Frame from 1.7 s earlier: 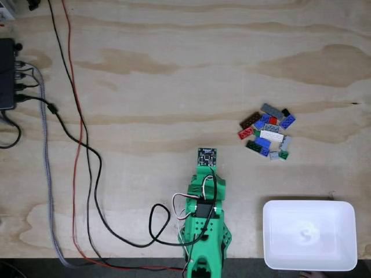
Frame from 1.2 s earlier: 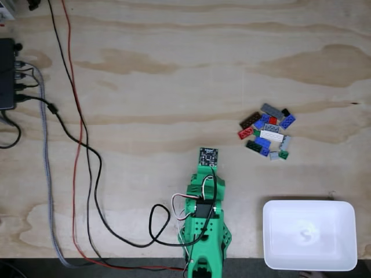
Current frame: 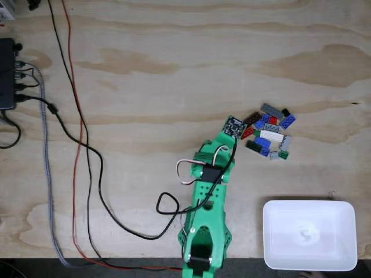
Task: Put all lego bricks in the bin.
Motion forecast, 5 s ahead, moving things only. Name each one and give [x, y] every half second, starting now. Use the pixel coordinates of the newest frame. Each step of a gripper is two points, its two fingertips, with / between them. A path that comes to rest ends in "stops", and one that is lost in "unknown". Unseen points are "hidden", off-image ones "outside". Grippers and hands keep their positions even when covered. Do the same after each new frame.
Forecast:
white plastic bin: [310, 235] [310, 235] [310, 235] [310, 235] [310, 235] [307, 229] [303, 218] stops
red rectangular brick: [246, 133] [247, 134] [249, 136] [246, 164] [269, 205] [295, 225] [295, 222] [295, 222] [295, 222] [295, 222] hidden
dark green rectangular brick: [254, 147] [257, 148] [260, 150] [261, 151] [261, 151] [261, 151] hidden [261, 152] stops
light gray square brick: [274, 155] [277, 158] [279, 161] [280, 162] [280, 162] [280, 162] [280, 162] [280, 162] [281, 163] stops
blue square brick: [264, 152] [268, 153] [273, 155] [274, 156] [274, 156] [274, 156] hidden [274, 156] [275, 157] stops
green rectangular brick: [259, 133] hidden hidden [254, 132] [254, 132] [254, 132] hidden hidden hidden [258, 143] [258, 143]
blue rectangular brick: [263, 142] [265, 143] [267, 145] [268, 145] [268, 145] [268, 145] hidden [270, 145] [270, 147] stops
light gray rectangular brick: [285, 143] [285, 143] [285, 143] [285, 143] [285, 143] [285, 143] [285, 143] [285, 143] [290, 146] [296, 149] [296, 149]
long white brick: [272, 136] [272, 136] [272, 136] [272, 136] [272, 136] [272, 136] hidden [273, 135] [278, 139] [284, 143] [284, 143]
blue square brick: [259, 124] hidden hidden [259, 124] [259, 124] [259, 124] hidden hidden hidden [270, 137] [270, 137]
blue square brick: [265, 118] hidden hidden [265, 118] [265, 118] [265, 118] [265, 118] [267, 117] [275, 120] [285, 124] [285, 124]
red square brick: [273, 120] hidden hidden [273, 120] [273, 120] [273, 120] hidden [274, 118] [287, 123] [304, 129] [304, 129]
gray rectangular brick: [271, 128] hidden hidden [271, 128] [271, 128] [271, 128] hidden [272, 126] [280, 130] [290, 134] [290, 134]
dark blue rectangular brick: [288, 121] [288, 121] [288, 121] [288, 121] [288, 121] [288, 121] [288, 121] [288, 121] [300, 119] [315, 116] [315, 116]
gripper: [218, 146]/[214, 143] [238, 136]/[232, 129] [252, 141]/[250, 138] [241, 162]/[239, 159] [296, 210]/[295, 207] [297, 226]/[291, 202] [270, 153]/[255, 138] [258, 132]/[243, 122] [251, 127]/[246, 122] [248, 120]/[246, 117] [279, 188]/[278, 185]

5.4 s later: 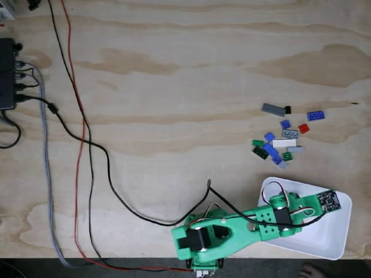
long dark brown brick: hidden [287, 198] [287, 198] [285, 202] [285, 203] [284, 204] [283, 206] stops
gripper: [296, 211]/[292, 200] [261, 152]/[252, 137] [283, 157]/[283, 157] [275, 161]/[275, 161] [276, 164]/[276, 164] [266, 168]/[266, 168] [272, 161]/[271, 161] [257, 153]/[239, 141] [271, 159]/[251, 146] [265, 156]/[258, 151] [268, 173]/[261, 165]

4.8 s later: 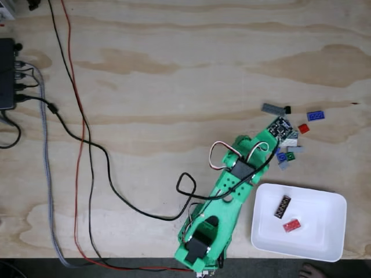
red rectangular brick: [292, 225] [292, 225] [292, 226] [292, 227] [293, 228] [293, 230] stops
light gray square brick: [283, 165] [283, 165] hidden hidden hidden hidden hidden hidden hidden [295, 222] [295, 222]
gripper: [257, 148]/[250, 140] [291, 215]/[286, 205] [311, 207]/[304, 181] [277, 156]/[266, 143] [289, 178]/[279, 166] [295, 174]/[292, 171] [275, 163]/[273, 160] [307, 228]/[306, 224] [300, 192]/[291, 167] [291, 174]/[283, 166] [304, 161]/[299, 156]

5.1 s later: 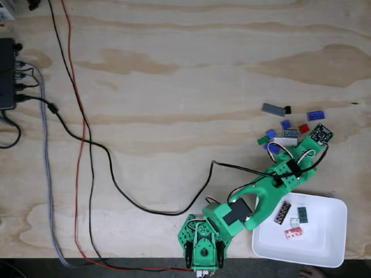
blue rectangular brick: [272, 148] [272, 148] [272, 148] [272, 148] [272, 148] hidden hidden [279, 162] [279, 162] [279, 162] hidden
gray rectangular brick: [290, 134] [289, 126] [289, 126] [289, 126] [289, 126] hidden [289, 126] hidden [289, 126] stops
gripper: [306, 159]/[298, 152] [305, 153]/[301, 149] [289, 171]/[287, 167] [309, 227]/[308, 222] [303, 196]/[295, 174] [278, 150]/[262, 138] [278, 147]/[273, 144] [281, 142]/[279, 140] [306, 215]/[305, 213] [314, 216]/[306, 186] [288, 170]/[272, 155]

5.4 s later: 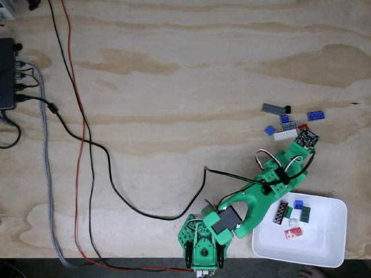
white plastic bin: [300, 229] [300, 229] [299, 229] [299, 229] [299, 229] [299, 232] [299, 235] stops
dark green rectangular brick: [305, 214] [305, 214] [305, 215] [305, 215] hidden hidden [305, 221] stops
blue square brick: [298, 204] [298, 205] [298, 205] [298, 205] hidden hidden [299, 212] [298, 212] [298, 213] [298, 213] hidden
gripper: [299, 164]/[291, 158] [293, 170]/[273, 155] [292, 172]/[289, 170] [292, 173]/[290, 170] [310, 228]/[305, 214] [313, 195]/[304, 169] [309, 180]/[301, 163] [315, 163]/[305, 148] [320, 161]/[311, 146] [320, 151]/[315, 143] [312, 156]/[308, 150]

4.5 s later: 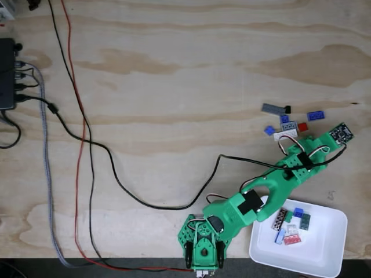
blue square brick: [270, 131] [270, 131] [270, 131] [270, 131] [270, 131] hidden [260, 148] stops
gripper: [320, 151]/[315, 143] [312, 156]/[308, 150] [318, 199]/[316, 191] [321, 235]/[315, 209] [301, 164]/[292, 142] [277, 148]/[273, 131] [279, 146]/[277, 137] [288, 151]/[287, 150] [298, 152]/[290, 140] [298, 163]/[296, 160] [323, 208]/[322, 204]

